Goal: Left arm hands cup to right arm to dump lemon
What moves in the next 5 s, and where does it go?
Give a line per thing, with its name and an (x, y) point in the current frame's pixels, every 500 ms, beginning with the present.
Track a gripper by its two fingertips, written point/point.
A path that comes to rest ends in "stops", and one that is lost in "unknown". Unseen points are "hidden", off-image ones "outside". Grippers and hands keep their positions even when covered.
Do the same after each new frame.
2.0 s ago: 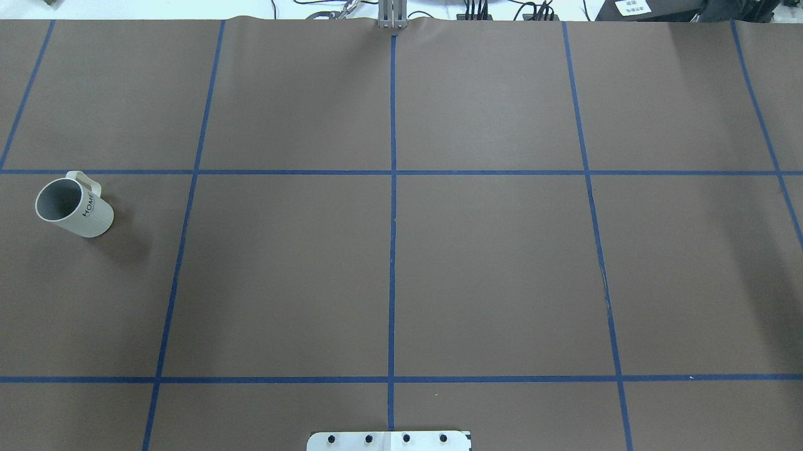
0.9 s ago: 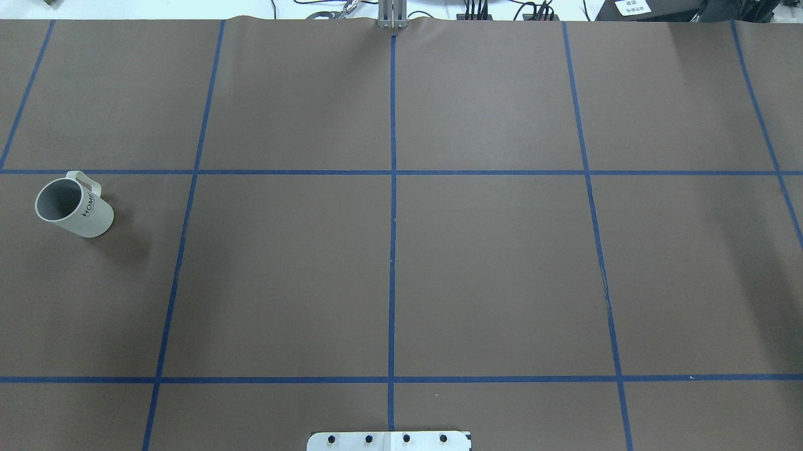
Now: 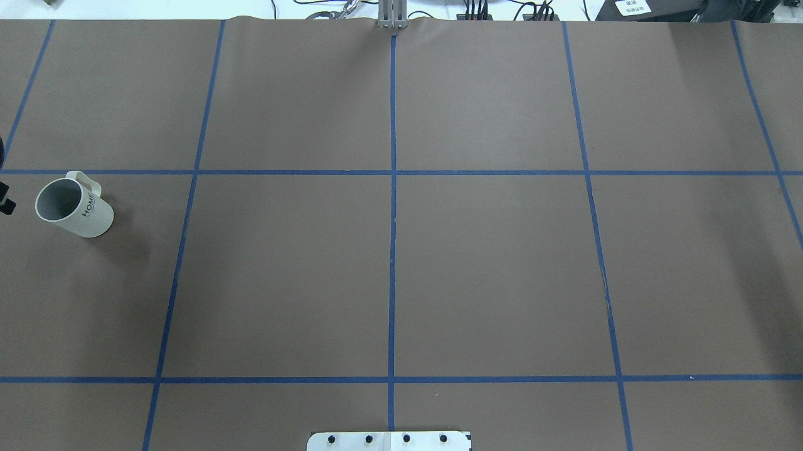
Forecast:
white mug: (75, 207) (75, 207) (75, 207) (80, 205) (112, 191) (154, 158) (207, 136) (256, 143) (284, 145) (318, 143) (344, 134)
robot's left gripper: outside/(13, 210) outside/(41, 198) (15, 205)/(59, 206) (42, 206)/(61, 207) (83, 192)/(85, 191) (115, 158)/(117, 157) (177, 141)/(179, 140) (230, 149)/(232, 148) (253, 151)/(255, 151) (291, 149)/(293, 148) (317, 142)/(319, 141)
robot's right gripper: outside outside outside outside outside outside (792, 148)/outside (708, 121)/(745, 99) (606, 131)/(647, 112) (532, 150)/(573, 127) (460, 171)/(504, 150)

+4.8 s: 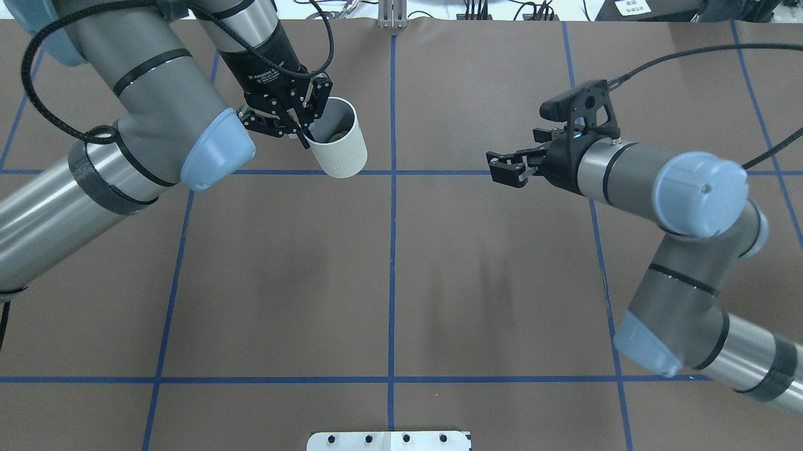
white mug: (336, 138) (358, 126) (375, 127) (389, 137) (404, 151) (414, 162) (420, 169) (425, 171) (429, 177) stops
lemon slices: (339, 138) (360, 127) (377, 126) (392, 136) (405, 149) (416, 161) (422, 169) (427, 173) (431, 180) stops
robot's left gripper: (309, 145)/(311, 144) (333, 133)/(335, 132) (348, 134)/(350, 133) (369, 153)/(371, 152) (384, 162)/(386, 160) (390, 172)/(392, 171) (393, 179)/(395, 177) (400, 185)/(402, 184) (404, 193)/(406, 192) (404, 194)/(407, 192) (383, 189)/(424, 163)
robot's right gripper: (487, 159)/(529, 137) (426, 188)/(469, 168) (404, 199)/(451, 178) (399, 195)/(450, 175) (391, 200)/(443, 180) (389, 202)/(440, 181) (394, 198)/(445, 178) stops

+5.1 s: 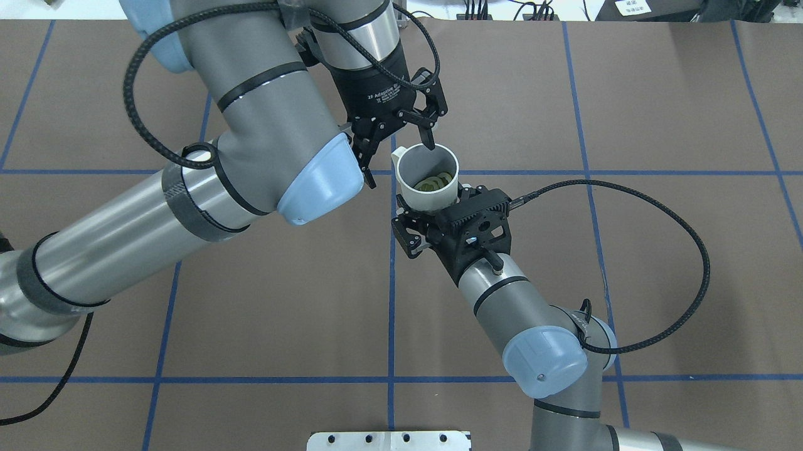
white mug: (428, 178) (451, 169) (506, 144) (550, 122) (627, 127) (723, 135) (784, 170) hidden hidden hidden hidden
lemon slices: (432, 184) (455, 175) (511, 151) (555, 129) (632, 133) hidden hidden hidden hidden hidden hidden
robot's left gripper: (376, 182)/(425, 150) (367, 128)/(426, 88) (353, 59)/(418, 13) (333, 31)/outside (307, 54)/(371, 14) (288, 72)/(348, 35) (289, 75)/(349, 38) (291, 77)/(351, 40) stops
robot's right gripper: (398, 197)/(445, 180) (411, 188)/(457, 172) (468, 162)/(513, 150) (506, 139)/(550, 128) (574, 141)/(616, 133) (669, 148)/(707, 142) (764, 174)/(787, 175) outside outside outside outside

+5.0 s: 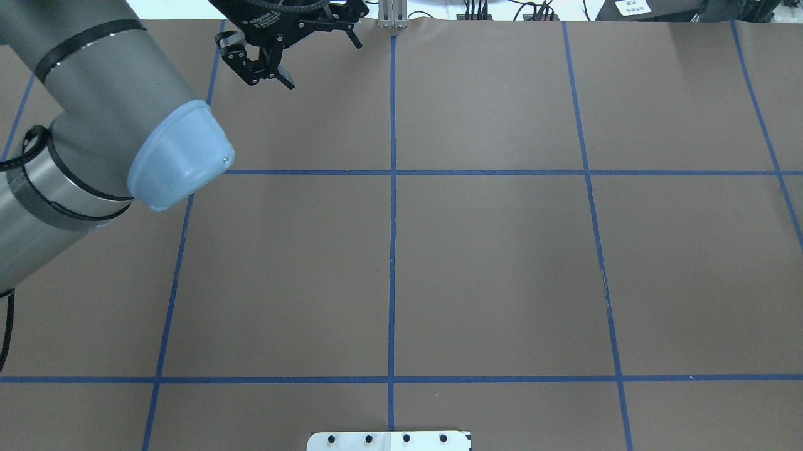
robot's left gripper: (294, 81)/(354, 44) (293, 80)/(354, 44) (291, 79)/(352, 43) (292, 76)/(354, 39) stops

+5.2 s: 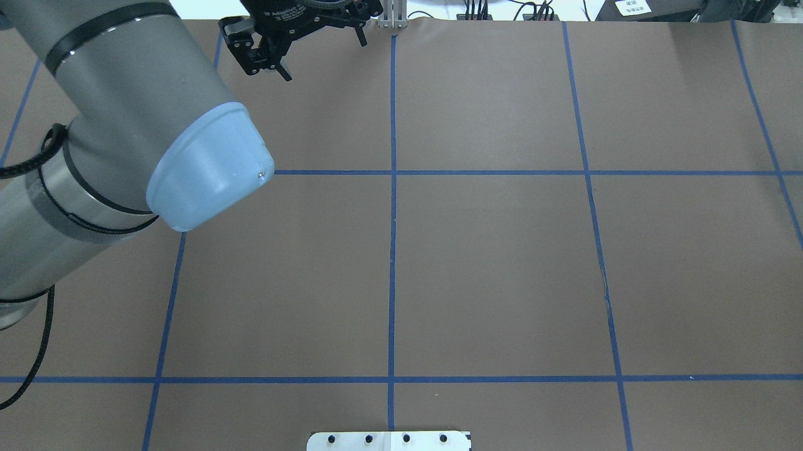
white mug: hidden hidden (799, 65) (747, 47) (661, 50) (567, 65) (507, 92) (467, 127) (444, 138) (431, 141) (431, 140)
robot's left gripper: (290, 73)/(358, 42) (293, 82)/(360, 52) (302, 100)/(368, 72) (310, 118)/(376, 92) (315, 119)/(379, 92) (320, 117)/(383, 91) (323, 116)/(385, 90) (334, 109)/(395, 83) (354, 116)/(412, 90) (372, 127)/(427, 95) (375, 136)/(428, 104)
robot's right gripper: outside outside outside (732, 15)/(717, 62) (622, 47)/(638, 74) (523, 75)/(559, 87) (464, 102)/(509, 103) (435, 146)/(481, 139) (417, 166)/(464, 156) (403, 162)/(451, 151) (402, 160)/(450, 149)

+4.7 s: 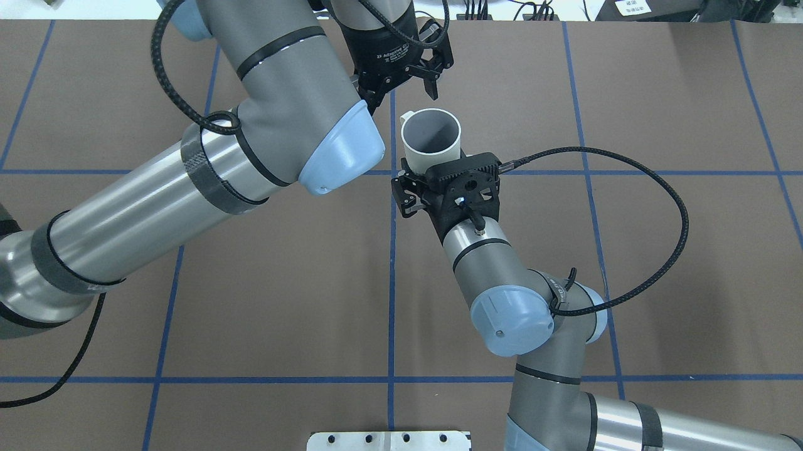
white mug: (430, 140) (431, 139) (435, 138) (438, 137) (438, 137) (438, 138) (439, 140) (441, 142) (443, 143) (440, 129) (434, 112)
robot's left gripper: (375, 130)/(429, 97) (375, 141)/(427, 110) (383, 154)/(430, 126) (393, 162)/(431, 139) (401, 165)/(429, 147) (406, 166)/(430, 152) (410, 168)/(431, 156) (412, 169)/(429, 158) (419, 165)/(422, 163) (422, 160)/(425, 158) (411, 129)/(414, 127)
robot's right gripper: (403, 161)/(451, 150) (402, 158)/(450, 148) (406, 152)/(455, 142) (407, 151)/(456, 142) (407, 152)/(456, 142) (406, 153)/(455, 144) (406, 153)/(455, 144) (406, 154)/(455, 145) (403, 157)/(458, 146) (404, 167)/(458, 156) (412, 178)/(465, 167)

